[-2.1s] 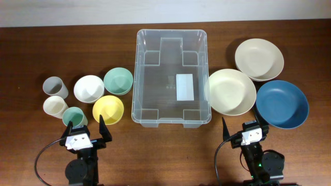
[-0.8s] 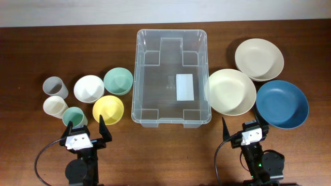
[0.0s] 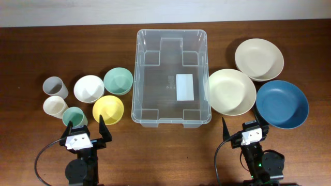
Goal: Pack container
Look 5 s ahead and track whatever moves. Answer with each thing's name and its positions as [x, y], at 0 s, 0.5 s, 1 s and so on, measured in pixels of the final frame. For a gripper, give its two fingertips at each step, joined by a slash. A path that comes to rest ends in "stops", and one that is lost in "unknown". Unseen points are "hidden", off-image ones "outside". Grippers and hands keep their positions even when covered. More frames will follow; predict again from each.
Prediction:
large blue bowl: [282, 104] [282, 104] [282, 104] [282, 104] [282, 104] [282, 104] [282, 104] [282, 104] [282, 104] [282, 105] [280, 89]
robot's right gripper: [223, 117]/[251, 109] [223, 117]/[251, 109] [243, 106]/[274, 107] [268, 82]/[304, 86] [252, 87]/[283, 87] [316, 109]/[329, 131] [292, 110]/[305, 127] [296, 115]/[307, 125] [296, 117]/[303, 123] [297, 118]/[297, 118] [326, 110]/[327, 110]

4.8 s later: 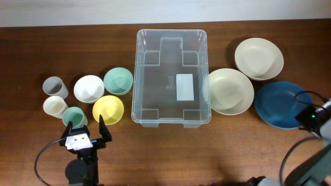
large blue bowl: [283, 105] [277, 72] [224, 62] [182, 62] [171, 64] [172, 66] [174, 69] stops
large cream bowl: [229, 91] [229, 91] [229, 91] [229, 91] [230, 92] [231, 92] [232, 92] [232, 92] [230, 93] [233, 100] [238, 107]
robot's right gripper: [306, 120]/[306, 120] [313, 79]/[313, 79] [225, 32]/[225, 32] [191, 48]/[191, 48] [183, 56]/[193, 53] [189, 49]/[202, 46] [262, 61]/[277, 63] [245, 92]/[258, 95] [244, 101]/[251, 103] [248, 108]/[249, 108] [295, 89]/[295, 89]

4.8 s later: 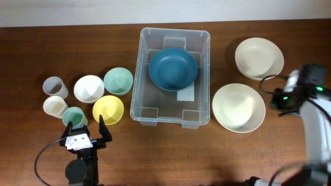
large cream bowl: [238, 107] [238, 107] [239, 107] [240, 106] [232, 94] [198, 65] [179, 52] [176, 58] [174, 65] [173, 68] [173, 68]
robot's right gripper: [277, 104]/[277, 104] [291, 84]/[309, 91] [254, 104]/[273, 110] [256, 106]/[256, 106] [276, 89]/[276, 89] [250, 42]/[250, 42] [190, 48]/[190, 48] [191, 53]/[194, 52] [197, 50]/[212, 47] [297, 51]/[315, 59] [270, 65]/[287, 75]

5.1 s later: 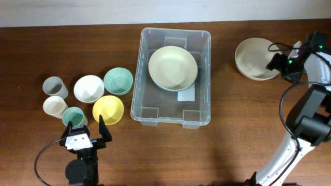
large beige bowl: [259, 59] [257, 62] [256, 65] [248, 55] [222, 33] [177, 53] [176, 59] [174, 65] stops
robot's left gripper: [71, 122]/[100, 115] [71, 122]/[100, 115] [71, 122]/[100, 115] [71, 122]/[100, 115] [71, 122]/[100, 115] [71, 122]/[100, 115] [71, 122]/[100, 115] [71, 122]/[100, 115] [71, 122]/[100, 115] [70, 119]/[99, 114] [54, 133]/[86, 122]
robot's right gripper: [267, 67]/[283, 76] [266, 72]/[280, 79] [273, 75]/[273, 76] [280, 65]/[280, 65] [238, 28]/[238, 28] [191, 50]/[191, 50] [184, 57]/[199, 52] [252, 51]/[277, 51] [278, 56]/[307, 62] stops

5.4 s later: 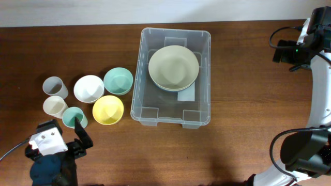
green cup: [75, 118] [75, 118] [75, 118] [75, 118] [73, 117] [72, 117] [68, 112] [76, 86] [118, 66] [150, 67] [167, 74]
robot's left gripper: [42, 130]/[77, 118] [57, 136]/[85, 121] [58, 145]/[72, 120] [58, 135]/[66, 118] [64, 132]/[70, 120] [68, 126]/[68, 126] [70, 122]/[70, 122] [60, 93]/[60, 93] [117, 62]/[117, 62] [142, 66]/[142, 66] [157, 70]/[158, 70]

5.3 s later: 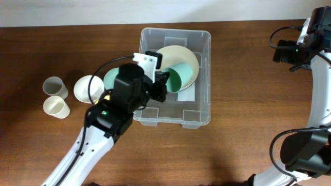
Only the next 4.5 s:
green cup: [176, 78] [183, 85] [190, 93] [188, 100] [186, 99] [186, 99] [189, 100] [191, 103] [191, 101] [191, 100]
robot's left gripper: [168, 73]/[168, 74] [171, 79]/[171, 79] [182, 100]/[183, 100] [182, 91]/[182, 92] [179, 91]/[179, 91] [180, 92]/[181, 92] [186, 95]/[186, 95] [185, 99]/[186, 99] [182, 91]/[193, 100] [175, 67]/[192, 80]

